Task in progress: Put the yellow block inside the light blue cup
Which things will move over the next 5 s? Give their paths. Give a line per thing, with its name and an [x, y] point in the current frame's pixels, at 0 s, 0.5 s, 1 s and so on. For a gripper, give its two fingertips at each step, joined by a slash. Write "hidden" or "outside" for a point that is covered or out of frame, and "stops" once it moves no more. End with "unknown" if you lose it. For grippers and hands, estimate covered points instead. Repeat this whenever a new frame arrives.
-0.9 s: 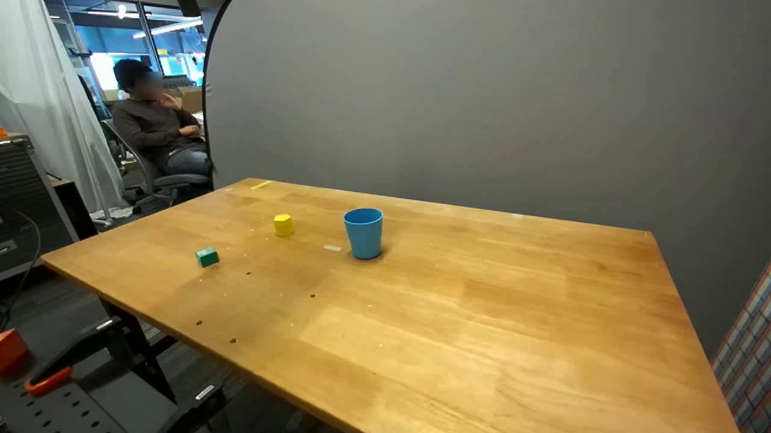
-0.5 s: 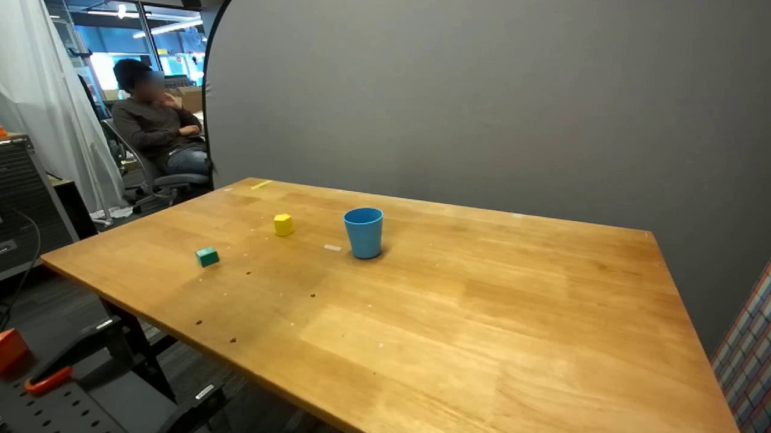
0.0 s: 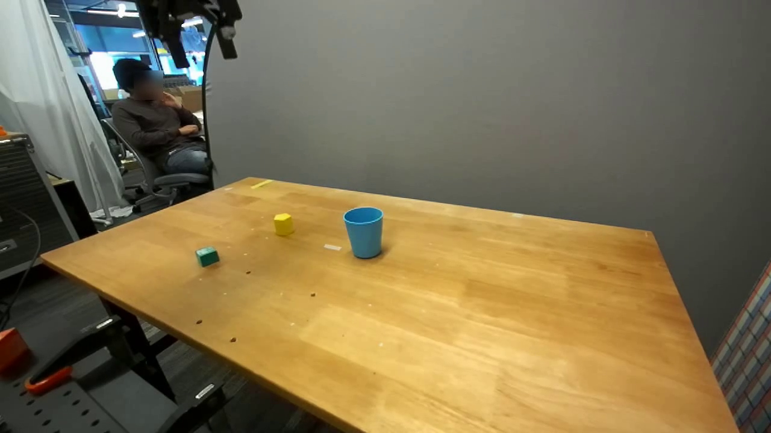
yellow block: [283, 225] [283, 225] [283, 225] [283, 225] [283, 225] [288, 220] [305, 199] [329, 166] hidden hidden hidden
robot gripper: [183, 66]/[230, 58] [191, 144]/[232, 142] [220, 176]/[258, 175] [251, 204]/[286, 205] [266, 218]/[294, 219] [277, 220]/[298, 220] [295, 201]/[313, 198] [321, 169]/[338, 164] [336, 163]/[353, 157] [342, 179]/[361, 174] [347, 195]/[369, 191]

